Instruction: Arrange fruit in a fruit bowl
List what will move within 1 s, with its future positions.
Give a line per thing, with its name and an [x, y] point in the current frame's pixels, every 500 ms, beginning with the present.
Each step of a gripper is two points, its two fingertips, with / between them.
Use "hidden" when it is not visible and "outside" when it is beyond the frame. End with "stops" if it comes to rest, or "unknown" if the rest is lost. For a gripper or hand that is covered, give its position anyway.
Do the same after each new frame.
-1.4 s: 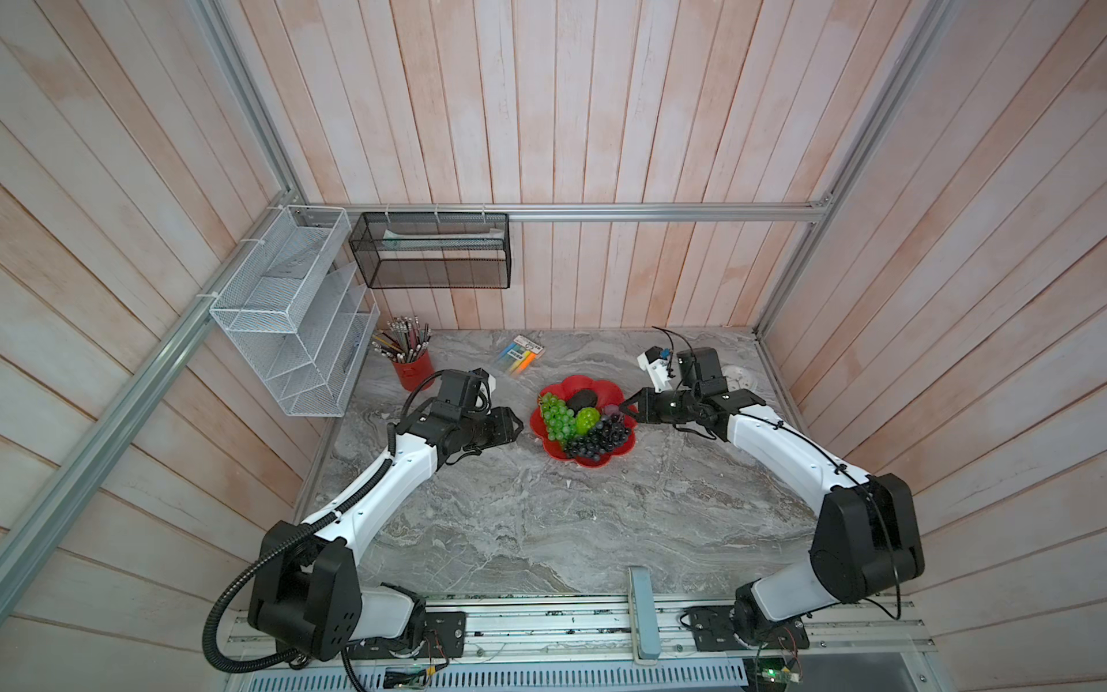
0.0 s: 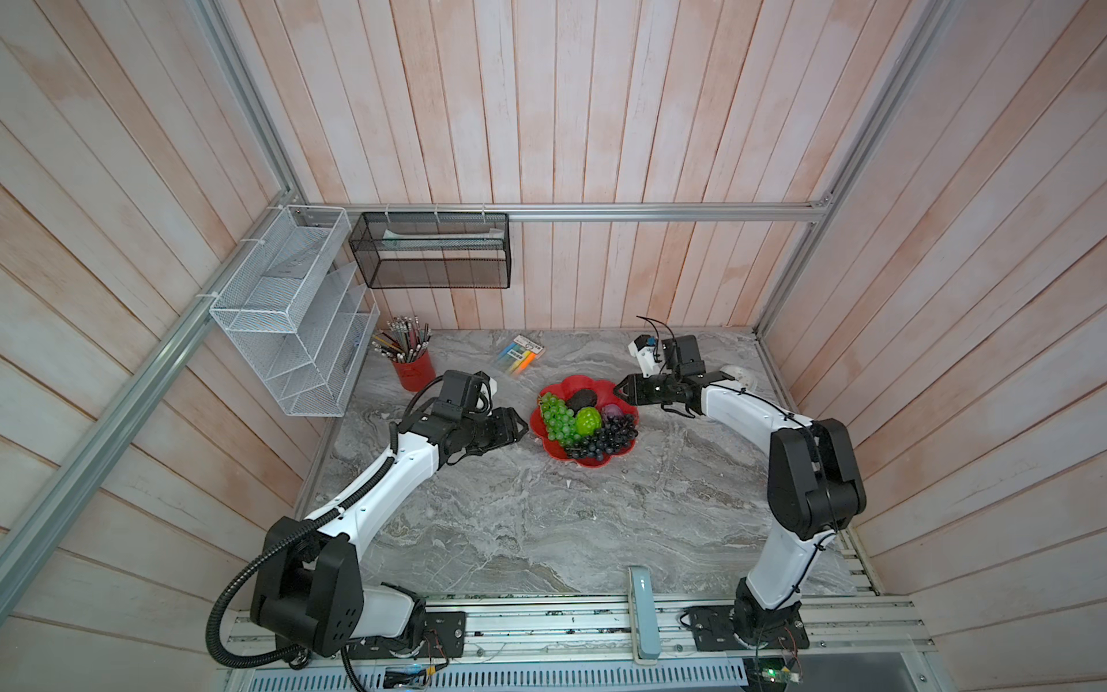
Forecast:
robot's left gripper: [505, 436]/[527, 428] [488, 433]/[517, 425] [420, 424]/[463, 418]
robot's right gripper: [613, 391]/[623, 390] [633, 385]/[658, 382] [688, 395]/[733, 391]

